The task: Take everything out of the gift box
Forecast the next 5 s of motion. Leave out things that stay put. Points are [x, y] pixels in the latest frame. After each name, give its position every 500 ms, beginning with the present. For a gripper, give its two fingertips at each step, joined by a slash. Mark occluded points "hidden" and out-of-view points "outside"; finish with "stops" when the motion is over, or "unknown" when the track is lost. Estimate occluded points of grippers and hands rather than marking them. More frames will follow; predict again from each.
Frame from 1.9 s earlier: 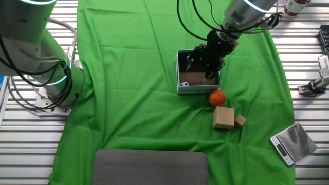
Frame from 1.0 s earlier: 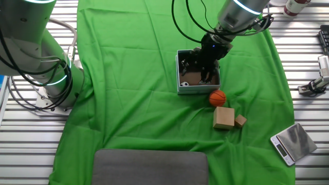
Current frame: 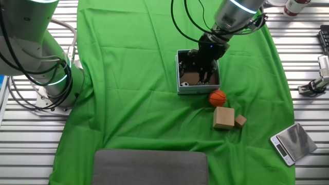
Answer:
gripper: [183, 78]/[195, 87] [181, 80]/[193, 88] [180, 80]/[192, 89] [179, 81]/[192, 90] [181, 83]/[189, 89] [186, 86]/[186, 86] [185, 86]/[185, 86] [184, 85]/[186, 86] stops

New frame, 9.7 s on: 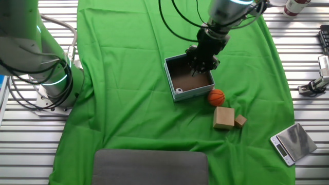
light blue gift box: [189, 77] [189, 77] [192, 76] [194, 75] [195, 74] stops
mini soccer ball: [179, 92] [179, 92] [182, 91] [189, 89] [199, 87] [209, 85] [213, 84] stops
gripper: [194, 75]/[194, 75] [198, 70]/[198, 70] [203, 64]/[203, 64] [212, 68]/[212, 68] [209, 75]/[209, 75] [200, 70]/[200, 70] [198, 68]/[198, 68] [197, 69]/[197, 69] [196, 71]/[196, 71] [195, 72]/[195, 72] [191, 76]/[191, 76]

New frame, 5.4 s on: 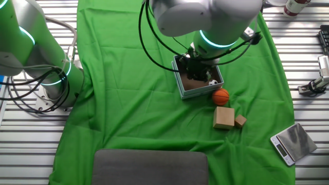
tiny wooden block: hidden hidden hidden hidden [192, 62] [193, 60] [194, 59] [194, 59] [198, 61] [215, 72] [230, 84]
gripper: [190, 77]/[190, 77] [190, 78]/[190, 78] [190, 78]/[190, 78] [190, 77]/[190, 77] [191, 68]/[191, 68] [196, 60]/[196, 60] [195, 60]/[195, 60] [195, 60]/[195, 60] [195, 60]/[195, 60] [207, 69]/[207, 69] [232, 86]/[232, 86]

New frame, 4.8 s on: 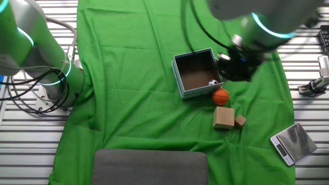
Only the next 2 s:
tiny wooden block: [225, 79] [239, 92] stops
gripper: [224, 80]/[224, 80] [238, 93]/[238, 93] stops

